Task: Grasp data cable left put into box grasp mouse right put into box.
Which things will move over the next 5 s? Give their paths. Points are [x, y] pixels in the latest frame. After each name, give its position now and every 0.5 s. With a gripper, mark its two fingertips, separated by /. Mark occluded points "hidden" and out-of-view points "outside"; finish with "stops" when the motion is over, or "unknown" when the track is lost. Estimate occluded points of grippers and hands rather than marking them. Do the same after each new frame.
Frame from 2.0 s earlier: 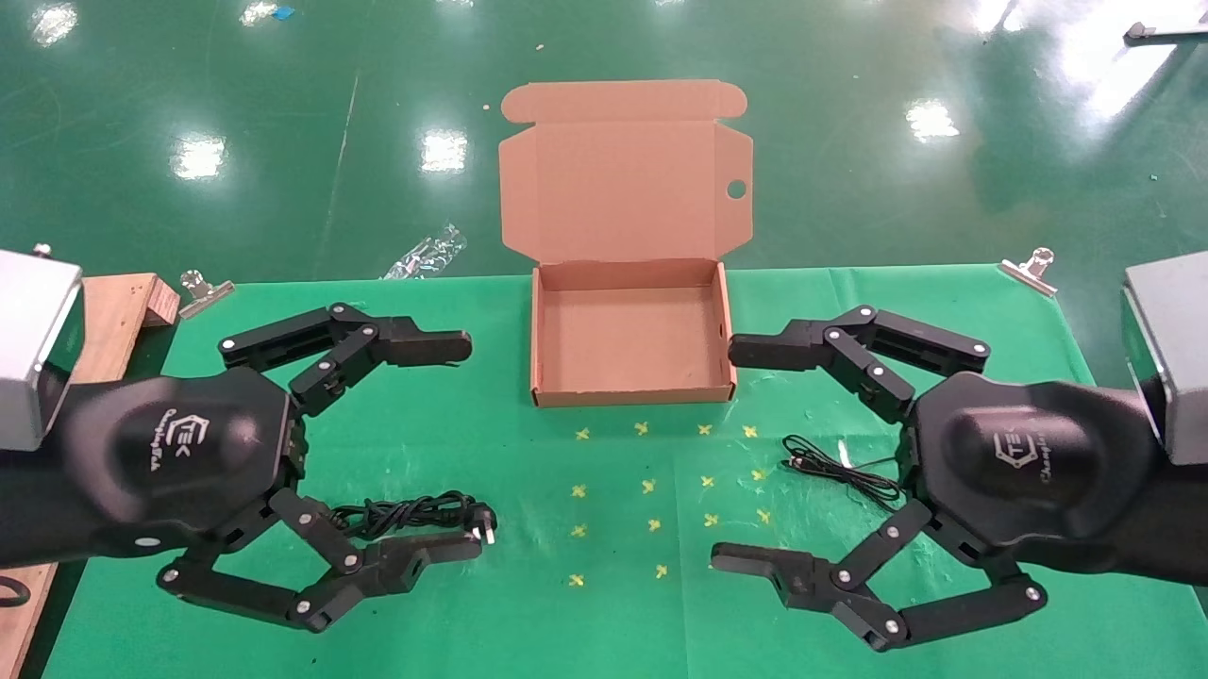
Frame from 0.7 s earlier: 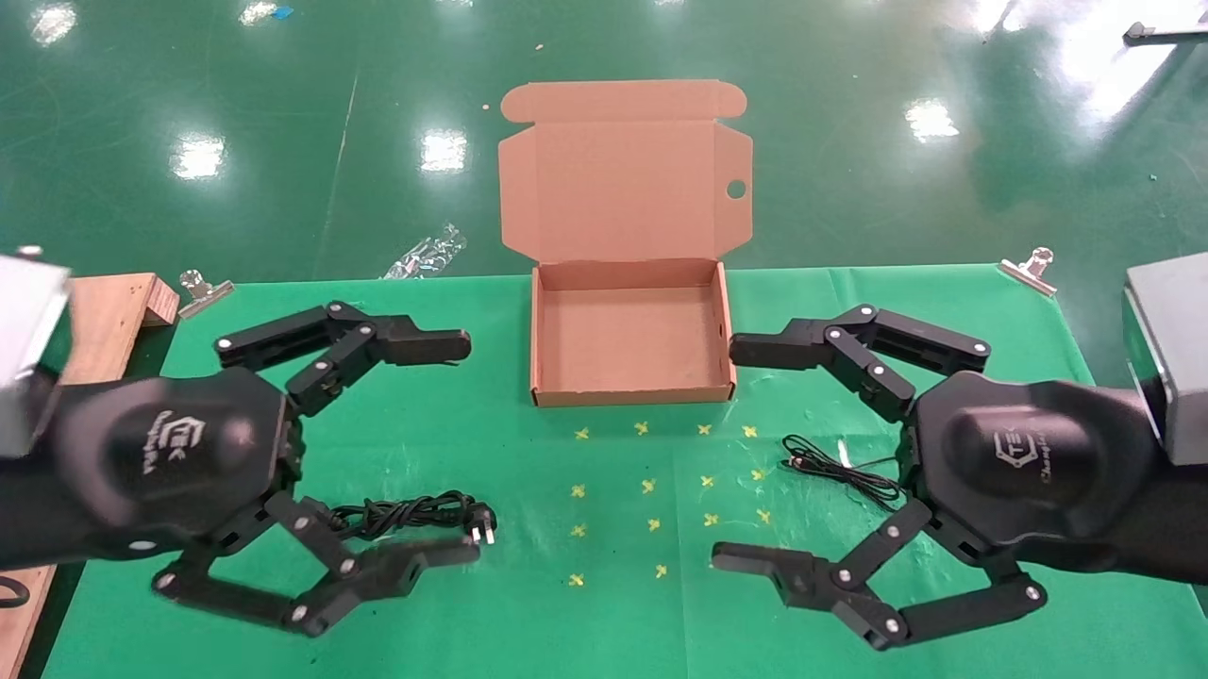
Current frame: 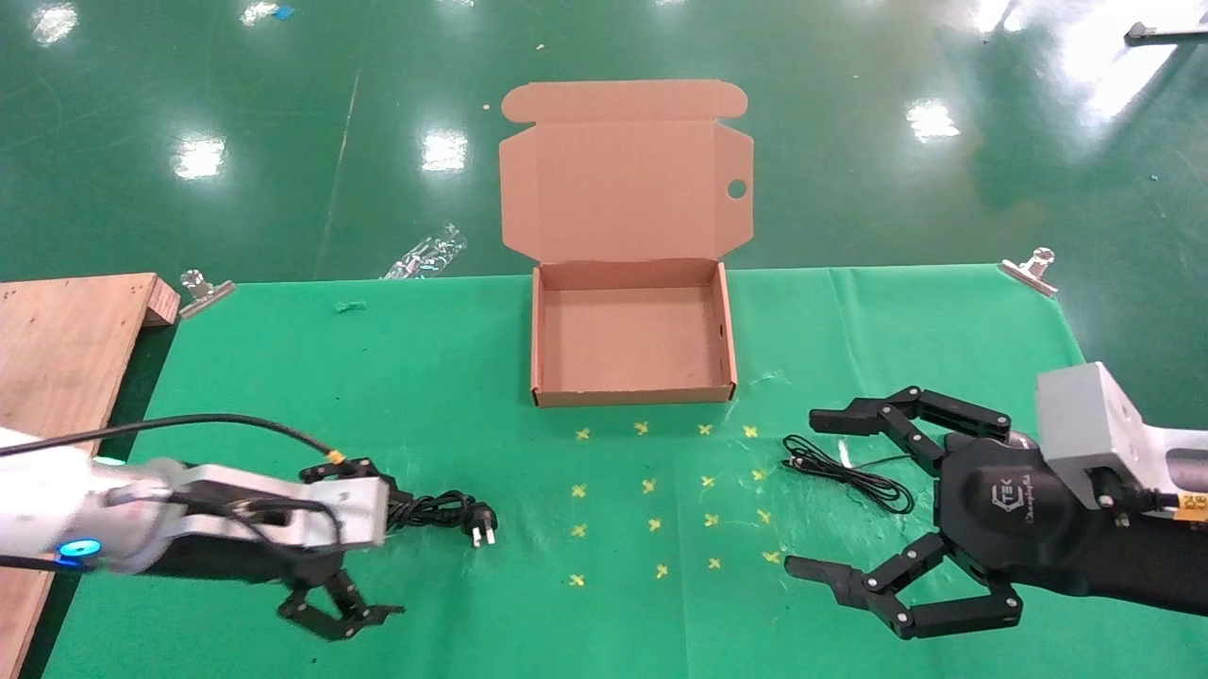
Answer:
black bundled power cable: [404, 515] [404, 515] [404, 515] [404, 515] [404, 515] [404, 515] [404, 515] [407, 505] [408, 502] [396, 444] [482, 391]
black wired mouse: [931, 462] [931, 462] [931, 462] [931, 462] [931, 462] [931, 462] [931, 462] [931, 462] [931, 462] [944, 452] [960, 386]
robot's left gripper: [392, 595]/[401, 509] [405, 543]/[408, 468] [399, 544]/[401, 471] [398, 544]/[400, 472] [398, 544]/[400, 472] [398, 544]/[400, 472] [400, 540]/[402, 477] [405, 527]/[406, 490] [407, 517]/[407, 500] [407, 460]/[407, 445] [548, 327]/[546, 312]
robot's right gripper: [813, 542]/[830, 428] [829, 550]/[847, 436] [856, 583]/[873, 479] [893, 541]/[908, 463] [853, 501]/[868, 435] [854, 503]/[870, 438] [853, 500]/[866, 441] [850, 488]/[859, 452] [850, 476]/[853, 464] [865, 441]/[866, 436] [956, 258]/[959, 252]

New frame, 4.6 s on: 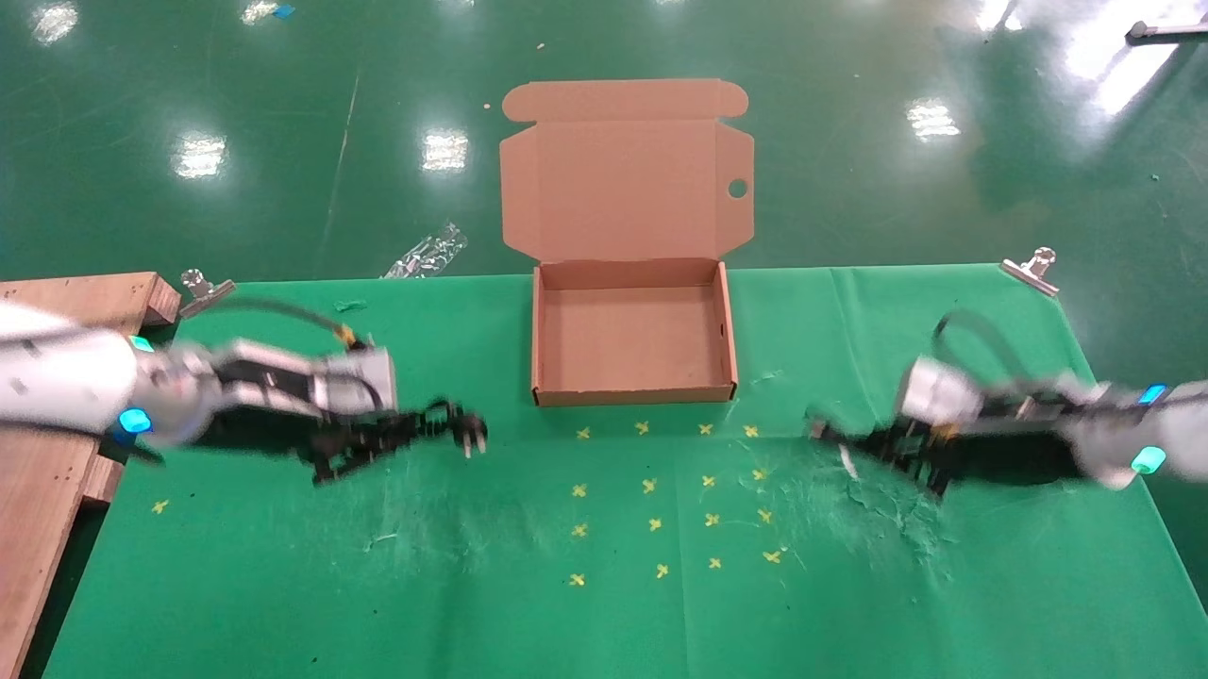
black bundled power cable: [393, 430] [504, 381] [616, 332] [635, 326] stops
black wired mouse: [948, 449] [963, 371] [978, 293] [945, 235] [803, 228] [660, 271] [605, 329] [608, 342] stops
robot's left gripper: [417, 430]/[416, 414] [583, 322]/[582, 307] [632, 331]/[632, 317] [618, 324]/[616, 305] [436, 222]/[417, 186] [288, 188]/[246, 130] stops
robot's right gripper: [877, 414]/[879, 409] [973, 228]/[976, 222] [1005, 171]/[1008, 165] [980, 168]/[984, 161] [836, 179]/[838, 172] [660, 210]/[662, 204] [606, 283]/[607, 277] [662, 294]/[665, 289] [663, 295]/[667, 284] [661, 295]/[678, 261] [676, 299]/[708, 239]

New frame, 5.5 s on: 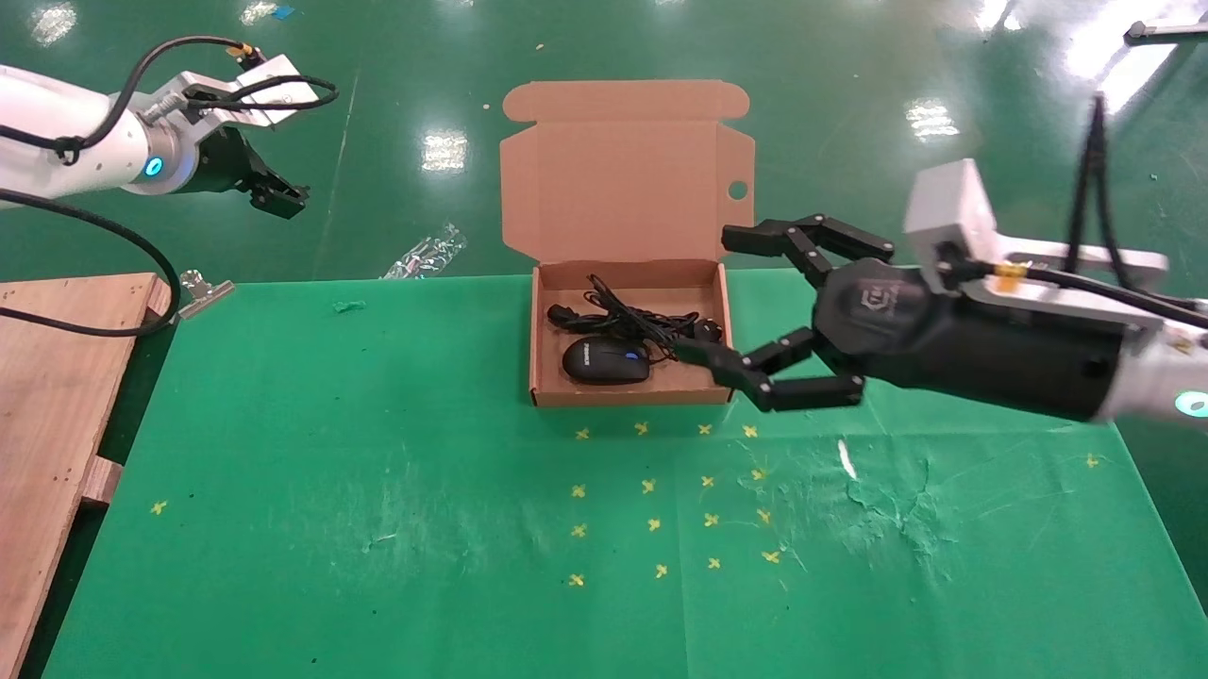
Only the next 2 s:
robot's left gripper: [289, 190]/[241, 126] [348, 266]/[303, 211] [440, 352]/[400, 302] [497, 394]/[463, 333] [497, 454]/[477, 348]
robot's right gripper: [703, 332]/[739, 246] [738, 440]/[759, 313] [756, 521]/[765, 365] stops

